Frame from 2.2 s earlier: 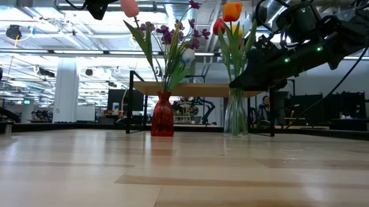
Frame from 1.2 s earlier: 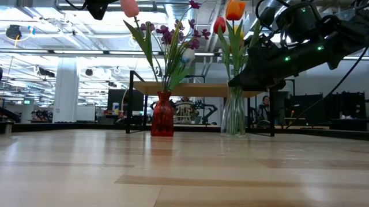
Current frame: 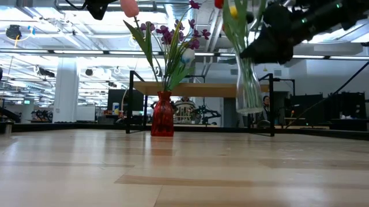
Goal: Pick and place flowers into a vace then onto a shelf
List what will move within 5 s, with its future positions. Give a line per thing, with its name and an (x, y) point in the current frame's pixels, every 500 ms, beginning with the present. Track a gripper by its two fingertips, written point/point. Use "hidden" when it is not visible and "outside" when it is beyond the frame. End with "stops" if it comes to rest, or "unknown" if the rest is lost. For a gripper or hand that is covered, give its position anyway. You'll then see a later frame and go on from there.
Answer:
clear glass vase of tulips: (248, 84) (243, 57) (245, 50) (247, 54) (246, 64) (245, 68) stops
robot's right gripper: (242, 58)/(245, 63) (237, 32)/(239, 38) (241, 27)/(244, 32) (244, 32)/(248, 36) (241, 42)/(246, 46) (241, 50)/(246, 53) (239, 50)/(245, 54) (242, 48)/(249, 51) (249, 47)/(255, 50) (259, 37)/(262, 43) (279, 1)/(275, 14)

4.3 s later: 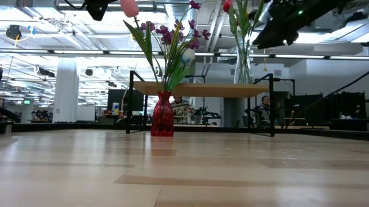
robot's left gripper: outside outside outside (104, 2)/outside (107, 15)/(112, 5) (127, 30)/(136, 16) (161, 55)/(179, 49) (170, 83)/(187, 83) (124, 77)/(137, 75) (131, 88)/(146, 88) (123, 93)/(136, 91)
robot's right gripper: (253, 44)/(258, 48) (271, 11)/(270, 21) outside/(281, 10) outside/(285, 14) outside/(286, 12) outside/(289, 12) (302, 9)/(293, 23) (306, 18)/(297, 31) (306, 18)/(298, 32) (301, 21)/(296, 32) (301, 22)/(296, 33)

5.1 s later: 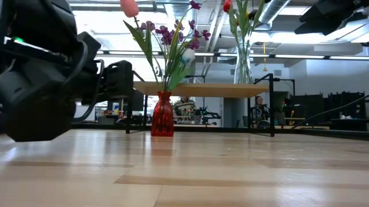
robot's left gripper: (121, 94)/(133, 92) (127, 90)/(134, 88) (147, 82)/(155, 82) (148, 81)/(156, 81) (144, 76)/(158, 76) (131, 60)/(148, 63) (117, 69)/(135, 68) (169, 67)/(188, 67) (150, 67)/(158, 59) (149, 88)/(158, 86) (149, 89)/(159, 87)
robot's right gripper: (301, 22)/(296, 33) (301, 22)/(295, 33) (301, 23)/(296, 33) (302, 25)/(297, 35) (302, 25)/(297, 35) (304, 25)/(298, 35) (305, 27)/(298, 37) (313, 28)/(304, 40) (314, 28)/(304, 40) (311, 29)/(303, 40) (309, 31)/(302, 41)

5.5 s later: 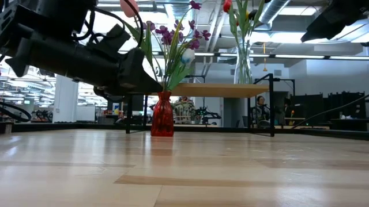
robot's left gripper: (153, 92)/(162, 89) (160, 91)/(166, 85) (156, 85)/(158, 78) (167, 62)/(167, 54) (167, 62)/(167, 56) (165, 70)/(165, 63) (164, 73)/(163, 67) (163, 74)/(163, 68) (164, 74)/(162, 67) (161, 72)/(157, 65) (151, 61)/(142, 47)
robot's right gripper: (308, 32)/(301, 41) (305, 37)/(299, 47) (275, 49)/(275, 50) (245, 64)/(245, 64) (205, 98)/(205, 98) (184, 109)/(184, 109) (178, 106)/(178, 106) (175, 106)/(175, 106) (176, 106)/(176, 106) (197, 119)/(197, 119) (190, 121)/(190, 121)

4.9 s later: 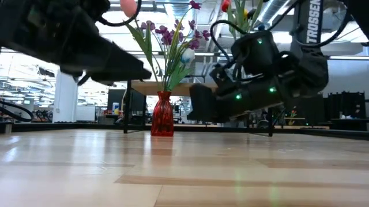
red glass vase of flowers: (163, 114) (163, 114) (163, 114) (160, 114) (160, 114) (160, 114) (157, 114) (156, 114) stops
robot's left gripper: (149, 74)/(141, 64) (152, 38)/(143, 15) (151, 36)/(142, 12) (150, 38)/(142, 15) (150, 38)/(142, 16) (150, 40)/(141, 18) (149, 41)/(141, 19) (149, 41)/(141, 20) (149, 43)/(140, 20) (148, 48)/(140, 25) (147, 50)/(140, 29)
robot's right gripper: (192, 116)/(192, 116) (181, 127)/(181, 127) (177, 128)/(177, 128) (169, 125)/(169, 125) (163, 126)/(163, 126) (171, 127)/(171, 127) (168, 124)/(168, 124) (160, 123)/(160, 123) (176, 124)/(176, 124) (178, 117)/(178, 117) (169, 110)/(169, 110)

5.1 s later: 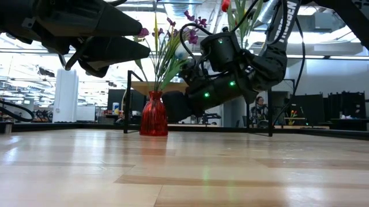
robot's left gripper: (147, 50)/(140, 29) (147, 50)/(140, 29) (147, 51)/(140, 29) (147, 51)/(140, 29) (147, 51)/(140, 29) (149, 61)/(146, 38) (120, 51)/(128, 34) (125, 72)/(138, 65) (132, 87)/(144, 86) (141, 101)/(152, 102) (142, 97)/(152, 98)
robot's right gripper: (169, 110)/(169, 110) (164, 110)/(164, 110) (170, 111)/(170, 111) (162, 106)/(162, 106) (158, 107)/(158, 107) (171, 105)/(171, 105) (225, 87)/(225, 87) (239, 92)/(239, 92) (241, 95)/(241, 95) stops

